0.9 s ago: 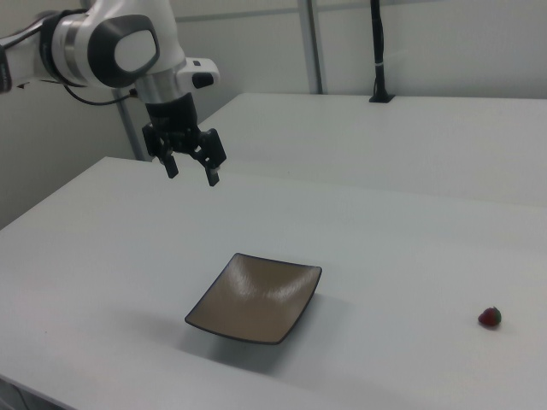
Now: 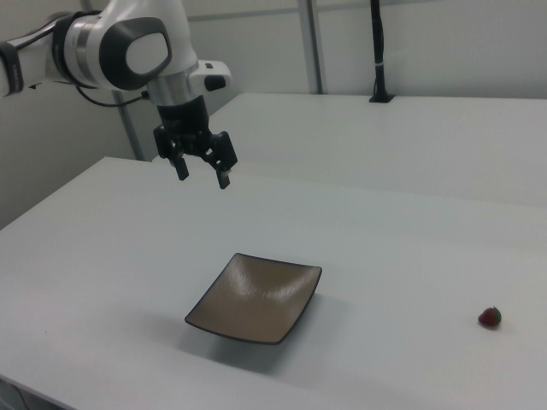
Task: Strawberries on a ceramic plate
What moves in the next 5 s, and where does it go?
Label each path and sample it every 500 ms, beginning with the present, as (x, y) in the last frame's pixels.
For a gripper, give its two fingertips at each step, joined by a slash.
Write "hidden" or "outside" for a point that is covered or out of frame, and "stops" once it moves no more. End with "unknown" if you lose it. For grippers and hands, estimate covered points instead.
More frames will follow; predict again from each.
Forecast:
red strawberry: (490, 318) (490, 318) (490, 318) (490, 318) (490, 318) (490, 318) (490, 318) (490, 318) (490, 318) (485, 309) (477, 297)
gripper: (225, 186)/(188, 179) (246, 175)/(208, 166) (261, 171)/(224, 162) (302, 186)/(266, 174) (379, 207)/(340, 195) (452, 241)/(405, 229) (512, 288)/(463, 270) (514, 313)/(470, 291) (516, 323)/(475, 302) (506, 320)/(488, 311) (497, 303)/(482, 296)

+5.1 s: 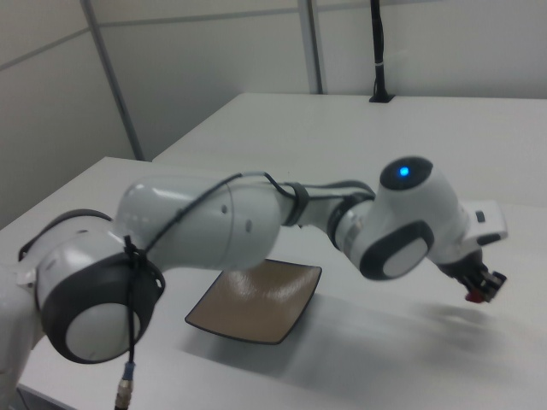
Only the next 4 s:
red strawberry: (476, 295) (394, 249) (326, 232) (283, 266) (245, 296) (249, 304) (252, 308) stops
gripper: (490, 297)/(475, 290) (405, 244)/(391, 238) (320, 222)/(306, 217) (257, 262)/(243, 258) (258, 303)/(244, 300) (274, 298)/(260, 295) (279, 275)/(242, 268) (249, 198)/(215, 189) (218, 174)/(181, 167)

